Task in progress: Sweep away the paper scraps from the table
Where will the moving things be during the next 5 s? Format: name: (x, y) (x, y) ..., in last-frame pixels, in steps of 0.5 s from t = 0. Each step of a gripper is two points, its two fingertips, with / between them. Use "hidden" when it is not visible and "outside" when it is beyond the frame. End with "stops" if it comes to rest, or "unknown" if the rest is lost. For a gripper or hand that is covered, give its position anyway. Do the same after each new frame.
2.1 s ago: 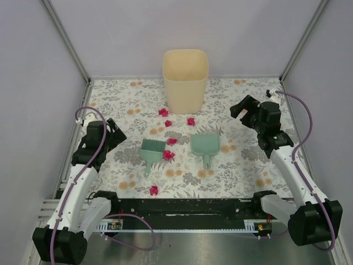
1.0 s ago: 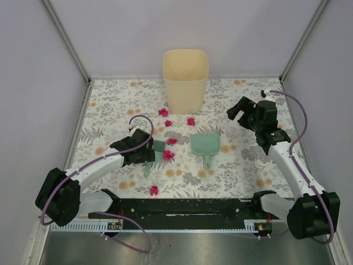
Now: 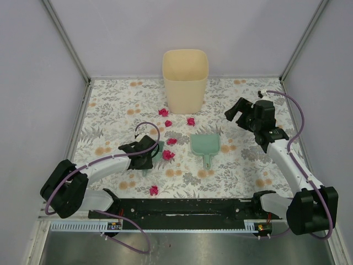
green hand brush: (151, 153) (148, 153) (148, 153) (148, 153) (148, 153) (148, 153) (148, 152) (147, 151) (146, 146) (143, 130) (150, 110)
robot's left gripper: (144, 166)/(149, 166) (144, 166)/(148, 166) (144, 166)/(147, 166) (144, 164)/(148, 163) (144, 163)/(148, 163) (144, 163)/(147, 162) (143, 162)/(146, 161) (144, 161)/(146, 161) (134, 155)/(151, 153) (124, 143)/(141, 140) (126, 134)/(137, 133)
robot's right gripper: (225, 113)/(240, 120) (204, 122)/(218, 127) (172, 137)/(183, 143) (156, 148)/(166, 156) (151, 150)/(160, 159) (150, 154)/(157, 162) (150, 153)/(153, 157) (150, 154)/(151, 155) (148, 149)/(149, 150) (146, 135)/(147, 136) (152, 118)/(152, 119)

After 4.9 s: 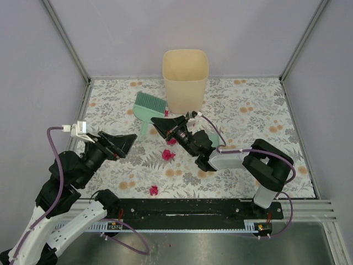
green hand brush: (149, 110) (154, 108) (157, 105) (159, 102) (160, 102) (161, 102) (163, 102) (162, 104) (147, 108) (133, 127) (132, 131)
robot's left gripper: (124, 135)/(136, 134) (137, 131)/(145, 130) (144, 129)/(149, 128) (148, 125)/(151, 125) (151, 125)/(153, 125) (151, 125)/(153, 124) (152, 125)/(153, 124) (149, 127)/(150, 127) (134, 124)/(135, 124) (124, 144)/(125, 144) (119, 149)/(121, 149)
robot's right gripper: (152, 118)/(152, 119) (157, 117)/(157, 118) (159, 114)/(158, 115) (161, 112)/(160, 113) (161, 112)/(161, 112) (162, 112)/(162, 113) (163, 113)/(163, 114) (163, 116)/(162, 118) (163, 121)/(163, 127) (167, 113)/(182, 115) (193, 147)/(213, 147)

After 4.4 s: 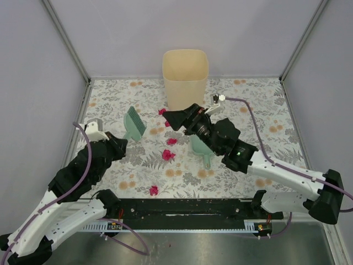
green hand brush: (133, 126) (132, 131) (132, 135) (131, 138) (131, 138) (131, 138) (131, 138) (131, 138) (131, 138) (133, 140) (137, 143)
green dustpan: (205, 147) (205, 147) (205, 147) (205, 147) (205, 147) (205, 147) (205, 147) (205, 147) (203, 136) (197, 148) (191, 165)
robot's left gripper: (125, 140)/(126, 140) (120, 149)/(121, 149) (121, 150)/(123, 150) (122, 150)/(124, 150) (122, 150)/(124, 150) (122, 150)/(124, 150) (122, 150)/(124, 150) (122, 150)/(124, 150) (122, 150)/(124, 150) (123, 151)/(125, 151) (130, 149)/(132, 149)
robot's right gripper: (164, 112)/(176, 115) (191, 144)/(211, 144) (200, 152)/(219, 154) (199, 160)/(216, 161) (201, 160)/(214, 162) (202, 162)/(212, 163) (203, 162)/(212, 163) (204, 163)/(210, 163) (204, 153)/(210, 153) (203, 165)/(208, 164) (201, 185)/(206, 183)

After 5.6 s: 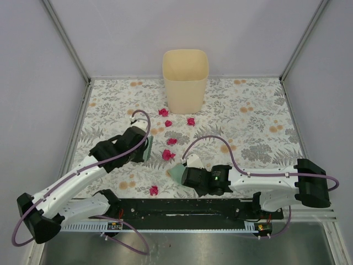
green hand brush: (145, 149) (155, 152) (163, 153) (167, 156) (171, 159) (165, 147) (154, 139) (144, 144) (137, 147) stops
green dustpan: (185, 176) (177, 174) (178, 176) (178, 173) (179, 171) (179, 170) (177, 165) (171, 147) (164, 124) (157, 98) (155, 74)
larger pink paper scrap: (168, 155) (168, 155) (170, 157) (171, 159) (175, 164) (176, 164) (176, 160) (173, 143) hidden hidden (166, 69)
robot's left gripper: (139, 153)/(141, 153) (150, 157)/(152, 158) (155, 158)/(156, 159) (156, 160)/(158, 161) (160, 164)/(161, 165) (160, 161)/(161, 162) (141, 150)/(142, 151) (131, 158)/(133, 159) stops
robot's right gripper: (198, 189)/(203, 185) (190, 186)/(195, 183) (191, 190)/(196, 186) (191, 187)/(196, 184) (190, 184)/(195, 181) (190, 184)/(195, 181) (189, 183)/(193, 180) (178, 170)/(183, 167) (172, 141)/(178, 139) (165, 115)/(171, 113) (163, 92)/(168, 92)

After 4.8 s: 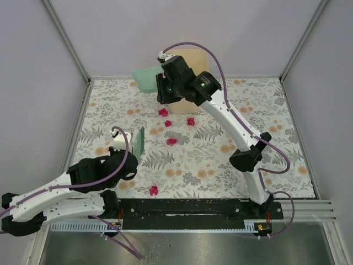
green hand brush: (137, 147) (138, 146) (138, 146) (138, 146) (137, 147) (148, 158) (156, 174) (154, 180) (148, 180) (154, 173) (167, 162)
green dustpan: (152, 81) (161, 59) (166, 53) (172, 41) (174, 45) (183, 75) (193, 96) (197, 104) (198, 111) (200, 115) (203, 117)
larger pink paper scrap: (163, 74) (172, 59) (175, 58) hidden hidden hidden hidden hidden hidden hidden hidden
pink paper scrap: (154, 190) (154, 190) (154, 190) (154, 190) (154, 190) (154, 190) hidden hidden (154, 193) (161, 188) (173, 180)
robot's left gripper: (130, 156)/(132, 156) (131, 156)/(133, 156) (131, 156)/(133, 156) (131, 156)/(133, 156) (131, 156)/(133, 156) (143, 158)/(145, 158) (144, 178)/(145, 178) (140, 178)/(142, 178) (136, 177)/(138, 177) (136, 183)/(138, 183) (152, 174)/(154, 174)
robot's right gripper: (159, 99)/(165, 98) (168, 75)/(173, 76) (167, 68)/(170, 72) (175, 54)/(175, 59) (177, 60)/(178, 64) (188, 97)/(192, 100) (198, 114)/(202, 116) (201, 127)/(206, 129) (203, 130)/(207, 132) stops

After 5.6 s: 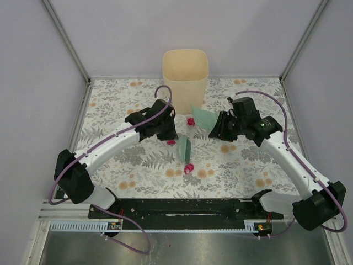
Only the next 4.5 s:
green hand brush: (183, 147) (183, 138) (172, 136) (173, 147) (177, 153) (182, 159) (173, 158) (156, 154) (143, 154) (139, 154)
green dustpan: (206, 120) (208, 151) (211, 177) (201, 186) (198, 183) (197, 180) (195, 176) (193, 171) (182, 160) (167, 150)
pink paper scrap: (189, 168) (188, 169) (188, 169) (188, 169) hidden hidden hidden (192, 161) (182, 151) (169, 141)
robot's left gripper: (176, 138)/(177, 138) (175, 129)/(177, 129) (166, 128)/(167, 128) (167, 138)/(169, 138) (177, 145)/(178, 146) (180, 148)/(181, 149) (176, 153)/(177, 154) (154, 145)/(156, 146) (132, 153)/(134, 153) (131, 151)/(133, 151)
robot's right gripper: (209, 136)/(214, 137) (214, 164)/(220, 165) (220, 190)/(226, 188) (212, 201)/(217, 198) (206, 199)/(212, 196) (206, 197)/(211, 195) (205, 194)/(210, 192) (203, 191)/(209, 189) (192, 180)/(198, 178) (177, 167)/(183, 164)

